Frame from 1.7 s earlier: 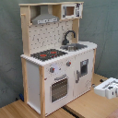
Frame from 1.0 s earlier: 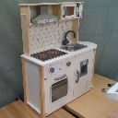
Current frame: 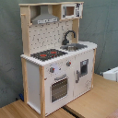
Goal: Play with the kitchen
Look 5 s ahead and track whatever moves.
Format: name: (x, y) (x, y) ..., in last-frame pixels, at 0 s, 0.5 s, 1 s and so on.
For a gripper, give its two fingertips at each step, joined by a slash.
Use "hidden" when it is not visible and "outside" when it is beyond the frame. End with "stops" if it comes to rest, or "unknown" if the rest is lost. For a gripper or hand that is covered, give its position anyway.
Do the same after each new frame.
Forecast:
gripper: (101, 76)/(108, 73) (99, 68)/(106, 66) (96, 60)/(103, 59) (91, 54)/(99, 53) (87, 48)/(95, 47) (87, 40)/(94, 39) (88, 33)/(96, 33) (88, 29)/(95, 29) (87, 27)/(93, 26) (85, 24)/(91, 24) (82, 23)/(88, 23)

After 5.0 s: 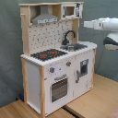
gripper: (82, 23)/(88, 23) (79, 21)/(85, 21) (76, 19)/(82, 19) (73, 18)/(79, 17) (70, 17)/(76, 16) (68, 17)/(74, 16) (66, 14)/(73, 13) (63, 16)/(70, 15) (62, 15)/(68, 14) (66, 15)/(66, 15) (68, 15)/(68, 15)

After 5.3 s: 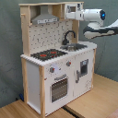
white toy microwave door: (73, 11) (74, 11) (75, 11) stops
gripper: (69, 15)/(69, 15) (71, 15)/(71, 15) (72, 15)/(72, 15) (72, 15)/(75, 15) (71, 14)/(76, 14) (73, 8)/(77, 9) (74, 0)/(77, 2) outside outside outside outside

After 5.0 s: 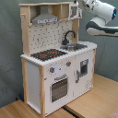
gripper: outside outside/(73, 1) outside/(72, 2) outside/(70, 4) outside/(69, 6) outside/(68, 7) outside/(67, 8) outside/(68, 9) outside/(68, 11) (66, 0)/(68, 11) outside/(67, 11)

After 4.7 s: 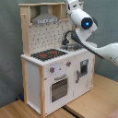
white toy microwave door: (75, 11) (75, 11) (75, 11) (75, 11) (75, 11) (75, 11) (75, 11) (76, 11) (77, 11) (79, 11) (82, 11)
gripper: outside/(67, 11) outside/(67, 11) outside/(65, 11) outside/(63, 11) (61, 2)/(62, 13) (61, 6)/(61, 11) (62, 11)/(62, 11) (67, 11)/(67, 11) (71, 11)/(71, 11) (77, 10)/(77, 10) (81, 12)/(81, 12)

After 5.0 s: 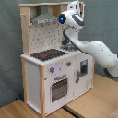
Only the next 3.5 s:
white toy microwave door: (82, 11) (84, 11) (85, 11) (86, 11) (87, 11) (88, 11) stops
gripper: (81, 12)/(81, 12) (83, 13)/(83, 13) (84, 13)/(84, 13) (86, 14)/(86, 14) (87, 14)/(87, 14) (89, 14)/(89, 14) (87, 15)/(87, 15) (82, 15)/(82, 15)

